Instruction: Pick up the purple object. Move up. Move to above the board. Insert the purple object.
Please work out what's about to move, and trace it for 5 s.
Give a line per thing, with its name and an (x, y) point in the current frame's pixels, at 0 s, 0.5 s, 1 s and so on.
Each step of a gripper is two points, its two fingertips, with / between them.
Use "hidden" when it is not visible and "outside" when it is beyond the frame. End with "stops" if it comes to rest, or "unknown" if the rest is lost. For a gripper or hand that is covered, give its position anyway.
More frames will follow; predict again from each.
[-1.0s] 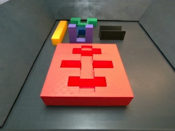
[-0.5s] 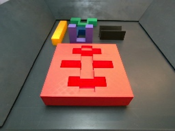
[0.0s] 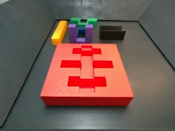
purple U-shaped block: (81, 36) (81, 36) (81, 36) (81, 36) (81, 36) (81, 36) (81, 36) (80, 35) (79, 32) (78, 20) (77, 0)
gripper: (101, 3)/(82, 2) (104, 13)/(83, 13) (103, 23)/(83, 23) (102, 30)/(82, 30) (101, 33)/(81, 32) (95, 33)/(86, 32) (94, 33)/(85, 32) (93, 33)/(84, 33) (91, 32)/(83, 32) (93, 17)/(84, 17) outside

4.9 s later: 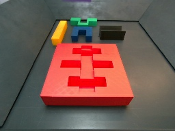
purple U-shaped block: (77, 0) hidden hidden (83, 1) (88, 15) (93, 38) (92, 60) (89, 66) (86, 69) (86, 68) (87, 70)
gripper: outside outside outside outside outside (122, 32)/(103, 33) (117, 54)/(100, 55) (112, 62)/(96, 62) (109, 64)/(93, 65) stops

